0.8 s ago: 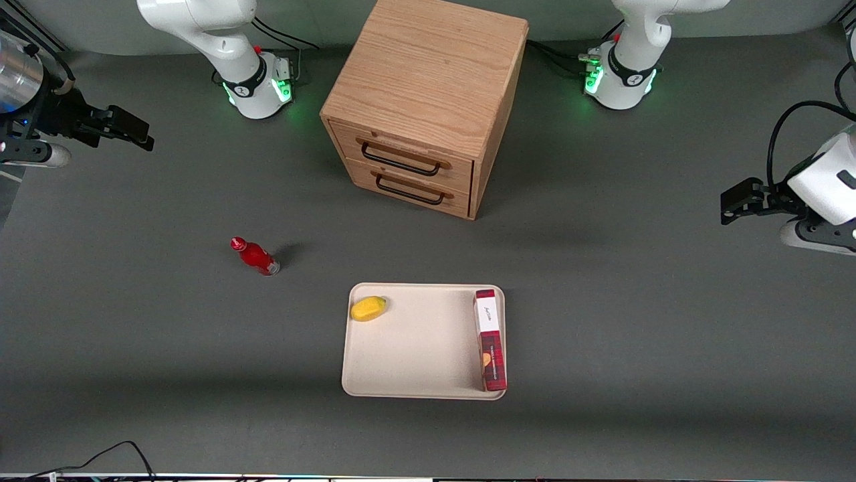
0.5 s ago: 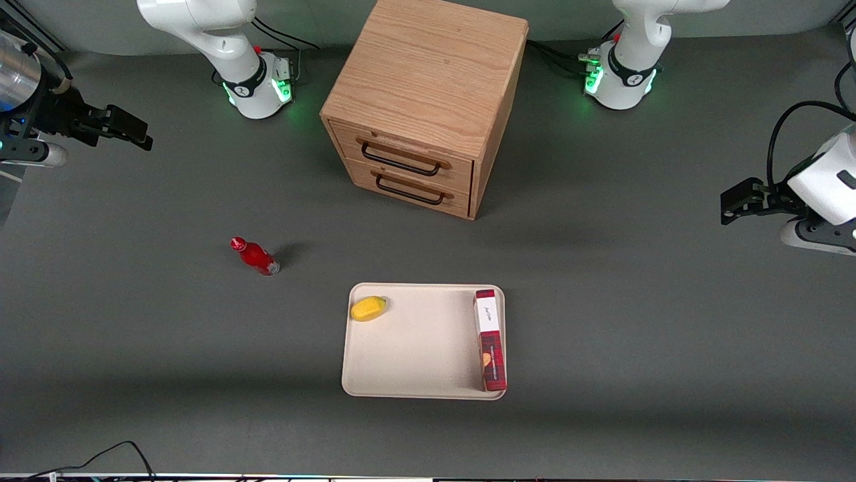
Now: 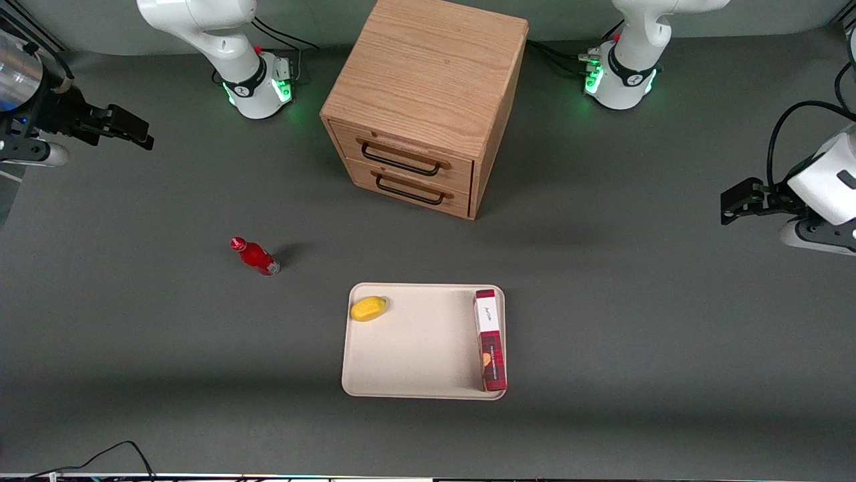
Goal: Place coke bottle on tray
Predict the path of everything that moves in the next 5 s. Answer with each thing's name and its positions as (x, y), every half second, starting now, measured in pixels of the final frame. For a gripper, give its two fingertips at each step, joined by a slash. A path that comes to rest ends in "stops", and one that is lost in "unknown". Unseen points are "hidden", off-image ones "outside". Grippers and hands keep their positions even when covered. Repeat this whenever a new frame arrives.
red coke bottle: (257, 257) (257, 257) (257, 257) (257, 257) (257, 257) (240, 245) (201, 219) (212, 232) (279, 289) (347, 346) (357, 355)
gripper: (100, 141)/(150, 145) (160, 191)/(203, 195) (217, 227)/(254, 232) (223, 244)/(259, 248) (236, 246)/(257, 249) (234, 243)/(247, 244) (158, 188)/(176, 189) (216, 229)/(234, 233) (319, 322)/(331, 331) (342, 339)/(353, 348) (326, 335)/(355, 358)

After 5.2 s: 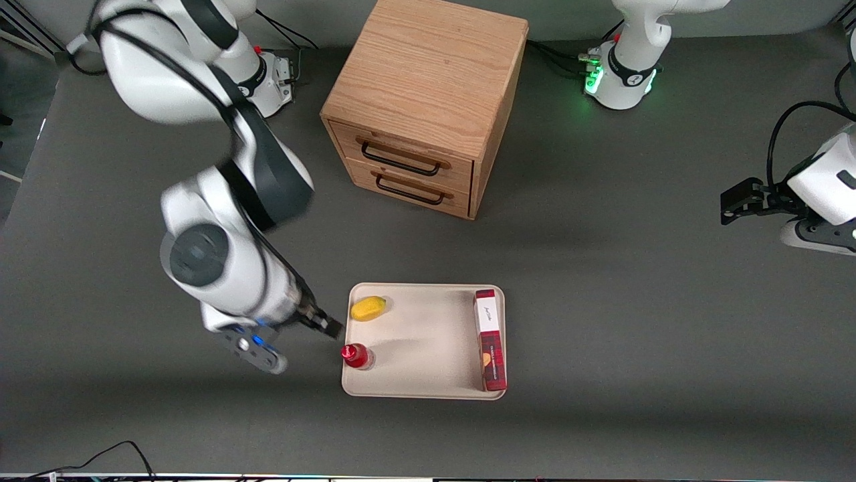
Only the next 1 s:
gripper: (293, 304)/(332, 326) (127, 156)/(184, 167) (110, 155)/(157, 164)

